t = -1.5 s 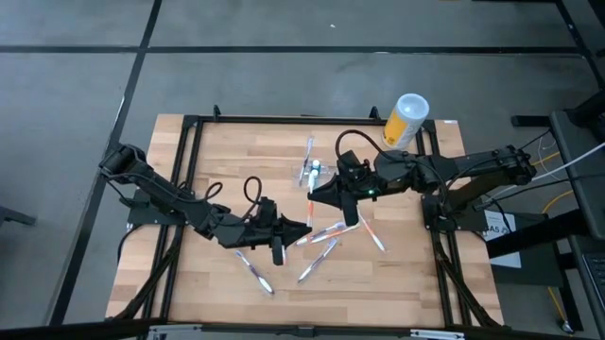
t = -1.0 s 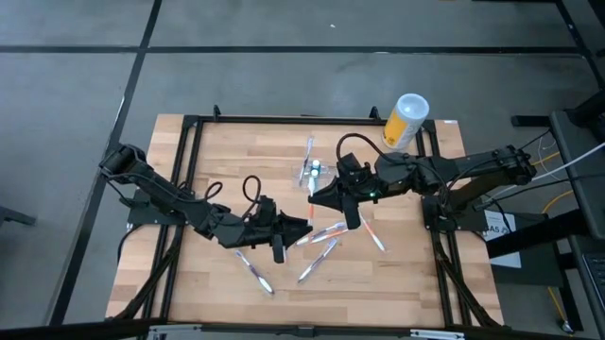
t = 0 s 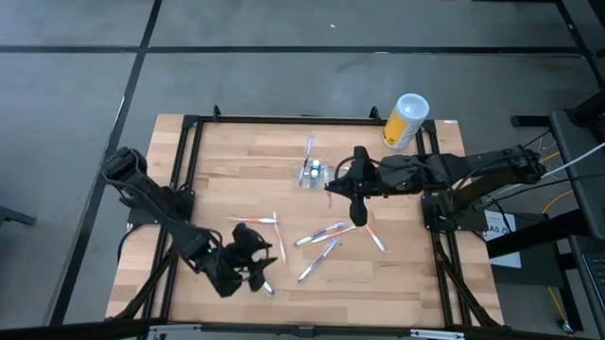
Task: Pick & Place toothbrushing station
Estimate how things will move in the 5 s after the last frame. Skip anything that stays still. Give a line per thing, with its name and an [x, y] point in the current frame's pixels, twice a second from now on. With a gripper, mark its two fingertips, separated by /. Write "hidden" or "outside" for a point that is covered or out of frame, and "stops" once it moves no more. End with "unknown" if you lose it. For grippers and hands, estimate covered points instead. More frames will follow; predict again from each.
orange and white toothbrush: [328, 185] [337, 171] [345, 158] [340, 157] [335, 162] [337, 166] [340, 170] [343, 175] stops
orange and white toothbrush: [369, 229] [369, 229] [369, 229] [369, 229] [369, 229] [369, 229] [369, 229] [369, 229] [369, 229] [369, 229] [350, 224]
robot's left gripper: [273, 246]/[278, 257] [276, 258]/[278, 267] [276, 249]/[280, 257] [276, 249]/[280, 257] [276, 249]/[281, 258] [276, 246]/[281, 255] [276, 238]/[282, 247] stops
robot's right gripper: [325, 187]/[325, 186] [344, 162]/[344, 162] [351, 147]/[352, 147] [339, 153]/[339, 153] [337, 151]/[340, 146] [338, 164]/[340, 160] [350, 179]/[354, 175] [364, 203]/[367, 199] [364, 222]/[369, 217] [360, 226]/[365, 222] [357, 221]/[357, 220]

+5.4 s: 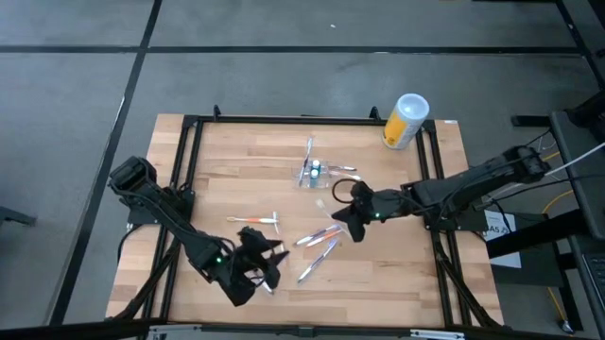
orange and white toothbrush: [335, 220] [326, 227] [330, 233] [330, 232] [330, 233] [328, 236] [325, 215] [323, 181] [324, 159] stops
robot's left gripper: [283, 242]/[290, 251] [303, 217]/[309, 228] [308, 208]/[313, 217] [312, 206]/[317, 216] [315, 209]/[315, 210] [315, 209]/[315, 209] [311, 197]/[311, 197] [318, 163]/[318, 163] [323, 141]/[323, 141] [328, 147]/[328, 147] [326, 146]/[329, 152]
robot's right gripper: [333, 216]/[333, 216] [324, 225]/[324, 225] [327, 230]/[327, 230] [327, 230]/[327, 230] [327, 230]/[327, 230] [322, 235]/[322, 227] [323, 232]/[325, 222] [344, 213]/[345, 203] [347, 210]/[349, 200] [356, 198]/[359, 189] [368, 187]/[372, 179]

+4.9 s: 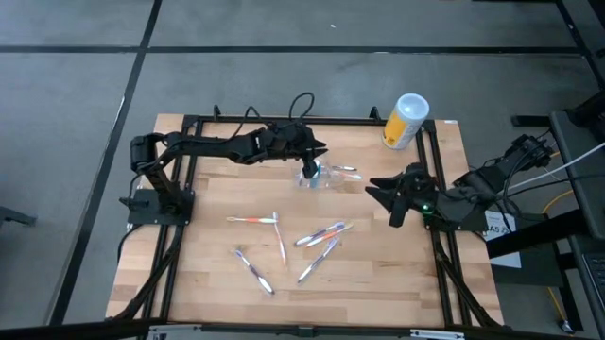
purple and white toothbrush: [334, 167] [334, 167] [334, 167] [334, 167] [334, 167] [334, 167] [334, 167] [334, 167] [334, 165] [335, 159] [336, 152]
robot's left gripper: [327, 146]/[328, 150] [320, 125]/[325, 136] [292, 118]/[297, 129] [289, 120]/[295, 128] [291, 126]/[296, 135] [291, 129]/[295, 138] [278, 119]/[281, 128] [275, 118]/[277, 126] [272, 117]/[274, 125] [267, 116]/[268, 124] [268, 116]/[268, 124]
robot's right gripper: [366, 189]/[370, 181] [382, 187]/[389, 179] [383, 200]/[388, 193] [381, 175]/[384, 179] [372, 165]/[372, 173] [364, 162]/[364, 169] [351, 167]/[352, 172] [350, 168]/[350, 172] [342, 165]/[343, 169] [341, 166]/[342, 170] [342, 162]/[343, 163]

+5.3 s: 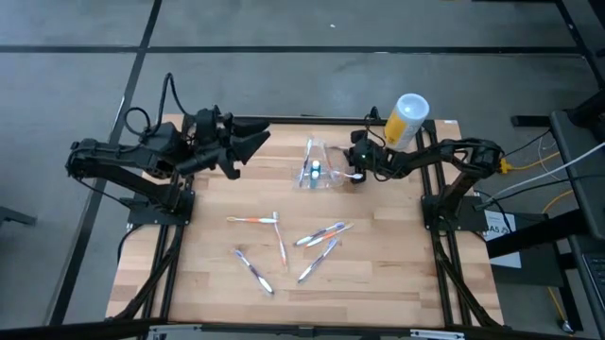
robot's left gripper: [269, 124]/[270, 132] [269, 129]/[270, 138] [268, 137]/[268, 147] [267, 148]/[266, 159] [266, 162]/[265, 174] [265, 170]/[264, 181] [266, 169]/[265, 179] [266, 165]/[265, 175] [265, 163]/[264, 172] [264, 161]/[263, 169] [265, 157]/[264, 165]
robot's right gripper: [345, 152]/[345, 152] [343, 148]/[343, 148] [345, 133]/[344, 138] [351, 107]/[352, 108] [367, 125]/[370, 123] [357, 141]/[360, 137] [350, 153]/[354, 148] [339, 151]/[341, 145] [342, 154]/[344, 149] [341, 158]/[343, 152] [340, 151]/[342, 145]

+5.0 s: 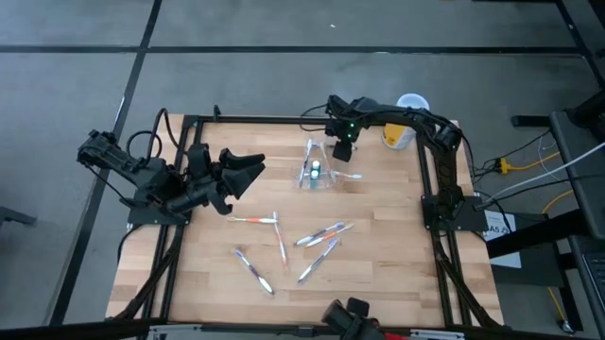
purple and white toothbrush: [335, 146] [334, 145] [334, 145] [334, 146] [336, 138] [337, 135] [331, 157] [322, 173] [320, 175] stops
robot's left gripper: [265, 157]/[264, 165] [265, 156]/[264, 163] [265, 155]/[264, 163] [265, 156]/[264, 164] [264, 160]/[263, 169] [256, 174]/[262, 182] [296, 180]/[300, 190] [302, 159]/[304, 168] [309, 161]/[309, 168] [309, 154]/[308, 161] [309, 153]/[308, 160]
robot's right gripper: [340, 151]/[342, 145] [339, 153]/[342, 145] [339, 154]/[341, 149] [339, 152]/[340, 151] [339, 147]/[339, 146] [341, 138]/[342, 137] [333, 163]/[333, 163] [325, 180]/[325, 179] [324, 180]/[324, 180] [323, 186]/[323, 185] [320, 185]/[320, 184]

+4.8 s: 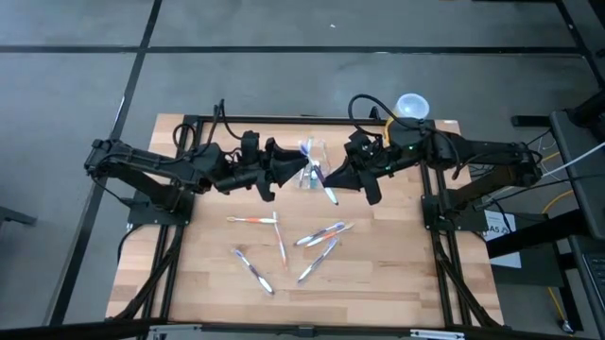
purple and white toothbrush: [319, 175] [313, 178] [312, 176] [306, 180] [304, 173] [302, 165] [301, 163] stops
robot's left gripper: [309, 153]/[308, 160] [308, 154]/[308, 159] [308, 156]/[308, 156] [304, 162]/[304, 163] [295, 154]/[296, 155] [303, 148]/[304, 148] [301, 149]/[301, 149] [298, 145]/[306, 149] [261, 149]/[271, 152] [246, 215]/[256, 212] [257, 221]/[266, 218]
robot's right gripper: [322, 184]/[322, 184] [317, 188]/[317, 187] [316, 187]/[316, 186] [321, 156]/[320, 149] [354, 158]/[354, 151] [370, 165]/[369, 158] [374, 170]/[373, 162] [375, 174]/[375, 167] [383, 186]/[381, 178] [387, 194]/[386, 186] [386, 195]/[385, 186]

